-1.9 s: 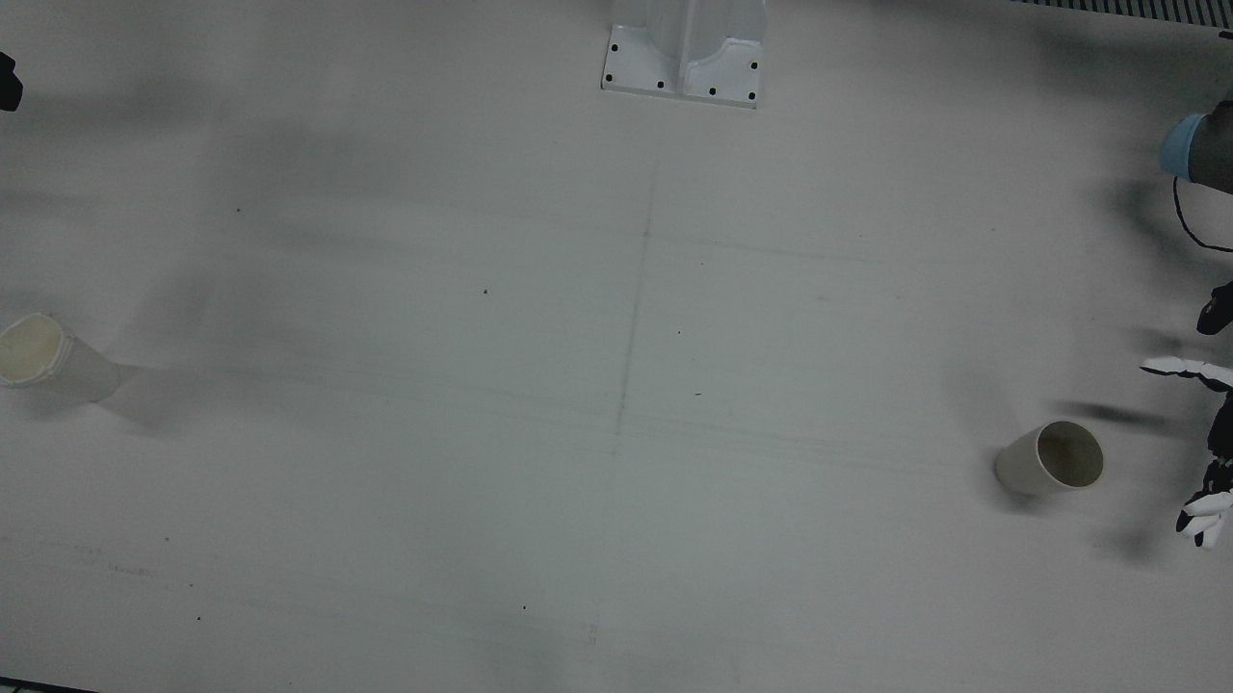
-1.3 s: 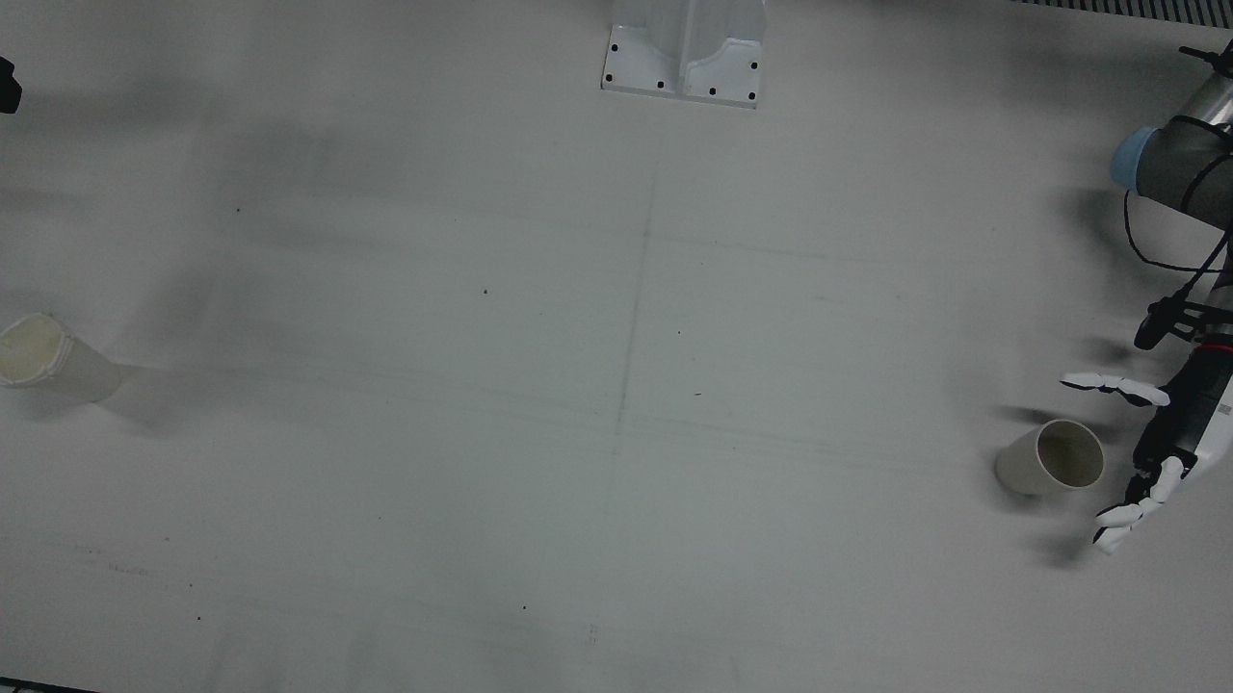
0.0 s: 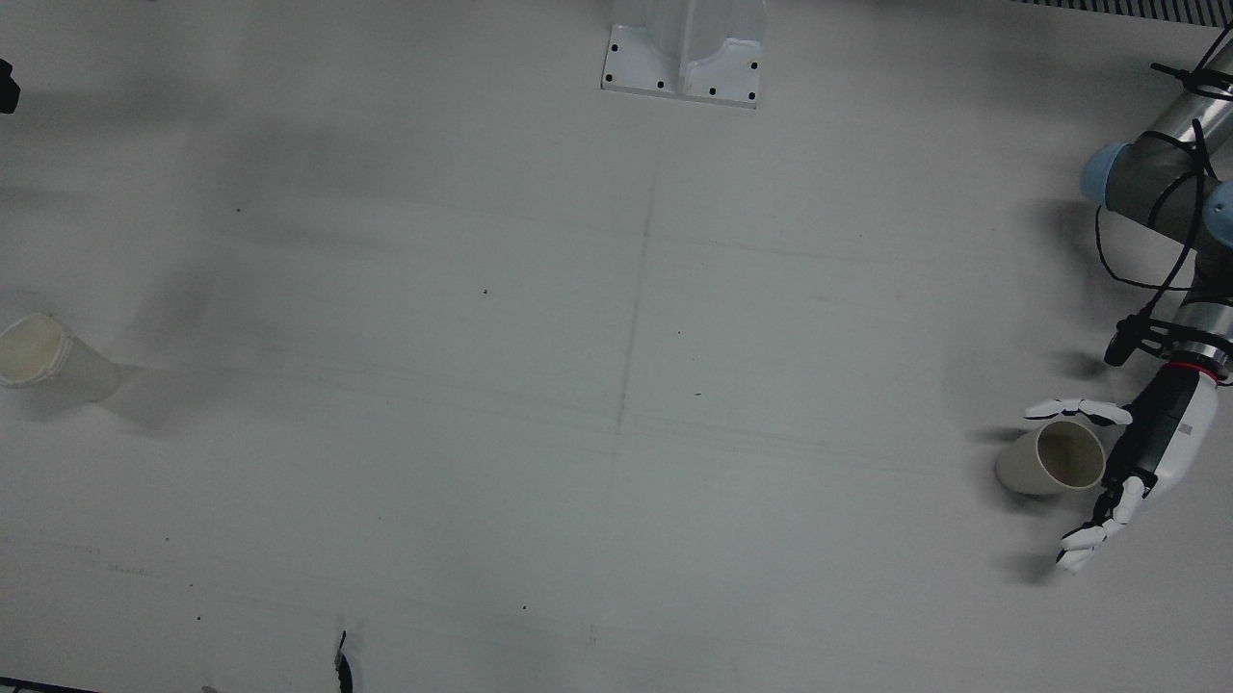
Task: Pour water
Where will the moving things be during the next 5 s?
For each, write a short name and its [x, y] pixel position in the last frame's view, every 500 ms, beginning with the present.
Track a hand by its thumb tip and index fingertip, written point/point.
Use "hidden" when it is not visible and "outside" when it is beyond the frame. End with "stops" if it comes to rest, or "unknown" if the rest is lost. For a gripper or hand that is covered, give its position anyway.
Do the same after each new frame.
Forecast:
beige cup: [1050, 460] [1050, 460] [1050, 460] [1052, 454] [1057, 436] [1063, 417] stops
left robot hand: outside outside outside outside outside outside outside [58, 279]/[0, 393] [61, 289]/[3, 395] [65, 305]/[8, 399] [74, 322]/[19, 403]
right robot hand: [1023, 412]/[1061, 543] [1019, 417]/[1056, 522] [1014, 422]/[1050, 502] [1015, 418]/[1050, 483] [1023, 398]/[1060, 467] [1032, 378]/[1070, 451] stops

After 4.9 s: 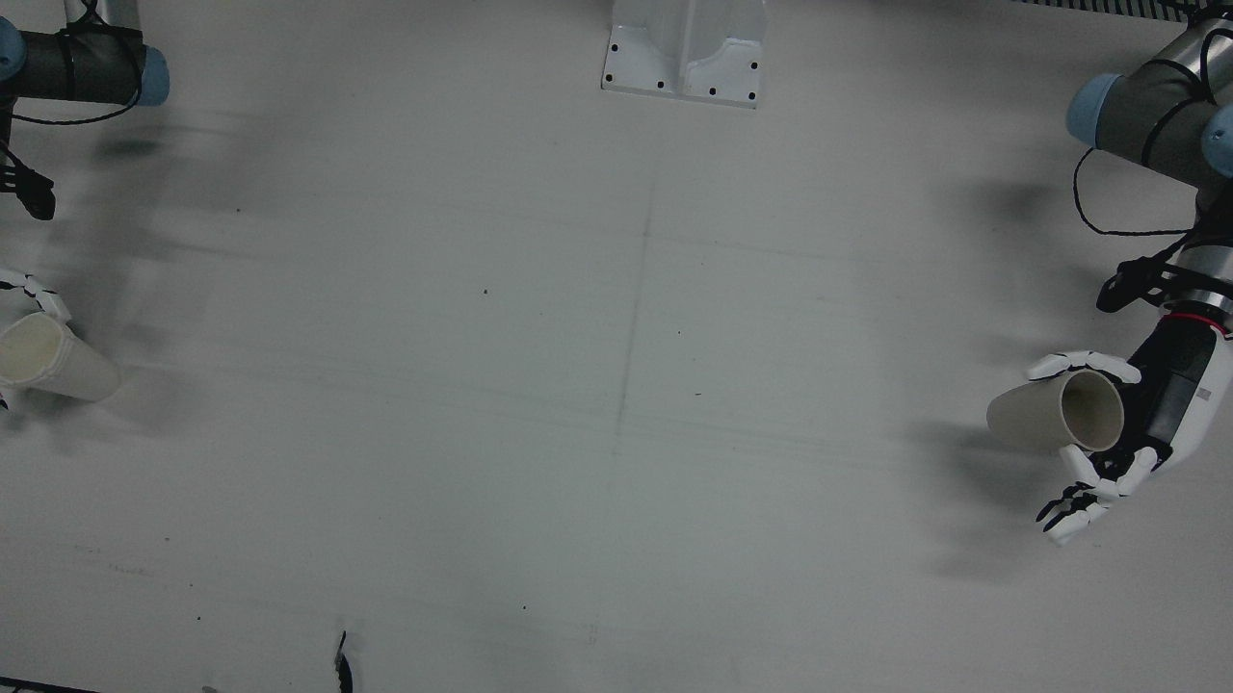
beige cup: [1058, 412] [1064, 417] [1068, 421] [1047, 420] [1007, 414] [870, 376] [732, 338] [699, 327] [743, 342] [878, 392] [999, 415]
white paper cup: [54, 358] [83, 374] [107, 386] [65, 356] [61, 326] [248, 297] [435, 267] [540, 262] [517, 271] [308, 293] hidden
left robot hand: [69, 320]/[12, 402] [101, 338]/[58, 404] [127, 353]/[96, 404] [96, 335]/[44, 381] [96, 312]/[30, 357] [264, 263]/[221, 327] [432, 214]/[411, 298] [535, 201]/[533, 282] [527, 221]/[514, 281] [349, 279]/[274, 302] outside
right robot hand: [1027, 373]/[1065, 447] [1035, 378]/[1073, 452] [1040, 383]/[1079, 456] [1018, 381]/[1056, 455] [977, 373]/[1011, 448] [837, 333]/[853, 408] [696, 293]/[695, 368] [662, 279]/[656, 355] [702, 292]/[703, 371] [832, 340]/[850, 424] [956, 368]/[985, 446]

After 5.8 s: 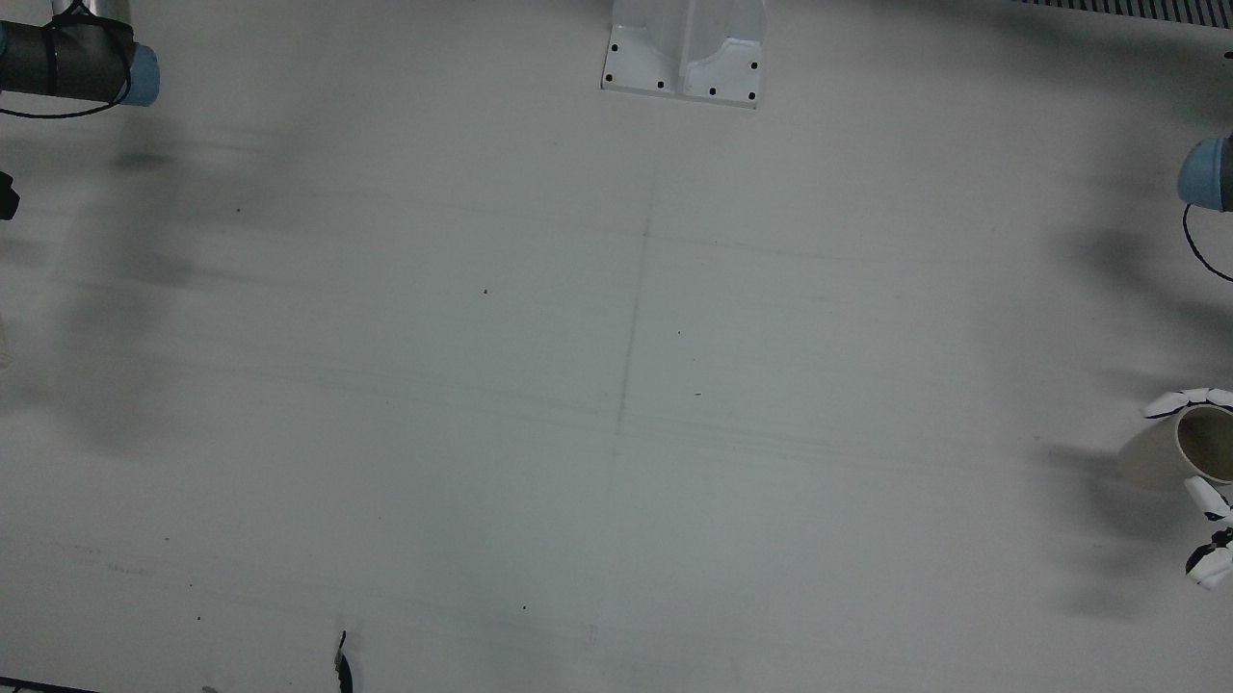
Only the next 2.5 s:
right robot hand: [1144, 410]/[1191, 479] [1148, 418]/[1191, 483] [1152, 426]/[1192, 486] [1158, 407]/[1199, 512] [1164, 383]/[1207, 542] [1168, 370]/[1212, 558]

